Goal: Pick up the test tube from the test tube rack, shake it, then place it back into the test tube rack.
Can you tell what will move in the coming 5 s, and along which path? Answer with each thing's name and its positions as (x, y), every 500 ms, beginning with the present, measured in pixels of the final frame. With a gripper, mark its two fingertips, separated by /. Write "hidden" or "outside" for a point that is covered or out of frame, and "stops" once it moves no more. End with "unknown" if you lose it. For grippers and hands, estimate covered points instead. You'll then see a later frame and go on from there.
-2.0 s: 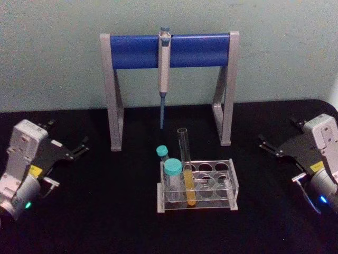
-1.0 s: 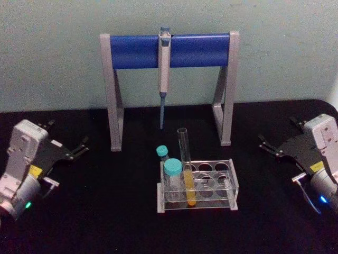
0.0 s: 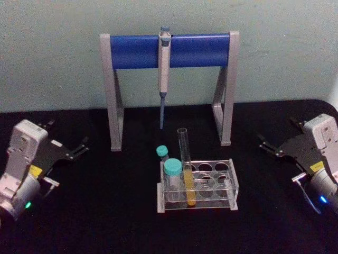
robot's right gripper: (262, 136)/(292, 119) (259, 145)/(289, 128) (232, 159)/(260, 140) (198, 163)/(223, 142) (179, 159)/(202, 138) (173, 157)/(195, 136) (172, 156)/(194, 135) (175, 153)/(191, 137) (181, 148)/(187, 142) stops

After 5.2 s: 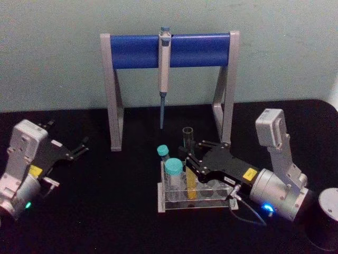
glass test tube with orange liquid: (190, 164) (196, 147) (201, 127) (207, 108) (206, 104) (200, 109) (195, 114) (210, 115) (225, 120) (203, 126) (198, 119)
robot's right gripper: (183, 147)/(188, 141) (191, 129)/(197, 124) (195, 92)/(201, 86) (198, 84)/(204, 78) (220, 92)/(227, 87) (201, 109)/(207, 104) (191, 96)/(198, 91) (201, 92)/(208, 87) (221, 102)/(228, 97) (197, 114)/(204, 108) (189, 99)/(195, 94)

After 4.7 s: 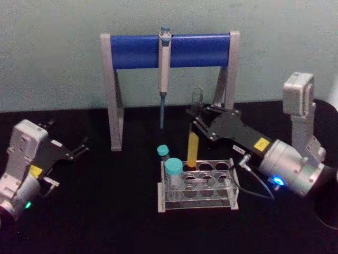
glass test tube with orange liquid: (194, 128) (200, 112) (211, 109) (205, 113) (199, 117) (197, 117) (210, 109) (211, 108) (207, 117) (202, 132) (197, 144)
robot's right gripper: (189, 110)/(195, 104) (195, 95)/(201, 90) (206, 91)/(213, 87) (218, 101)/(224, 96) (195, 118)/(201, 112) (190, 98)/(195, 93) (204, 91)/(211, 86) (205, 91)/(211, 86) (203, 97)/(209, 91) (196, 115)/(201, 109) (192, 127)/(197, 121)

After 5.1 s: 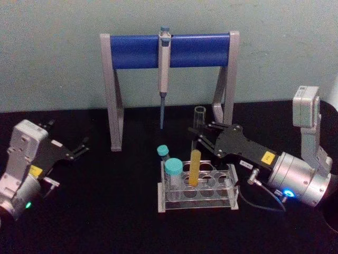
glass test tube with orange liquid: (196, 146) (195, 147) (194, 149) (193, 155) (191, 161) (191, 166) stops
robot's right gripper: (191, 128)/(196, 122) (190, 128)/(196, 123) (189, 132)/(194, 126) (186, 139)/(191, 134) (185, 145)/(190, 140) (185, 149)/(190, 144) (185, 151)/(190, 146) (183, 153)/(191, 145) (177, 157)/(195, 140) (176, 159)/(197, 138) (187, 123)/(212, 98)

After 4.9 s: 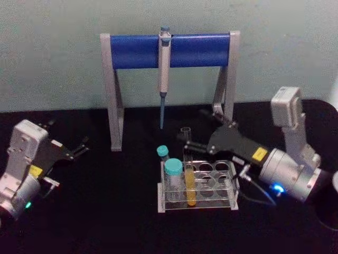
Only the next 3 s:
robot's right gripper: (179, 135)/(202, 111) (229, 109)/(261, 92) (253, 138)/(286, 129) (247, 156)/(278, 148) (243, 160)/(273, 153) stops

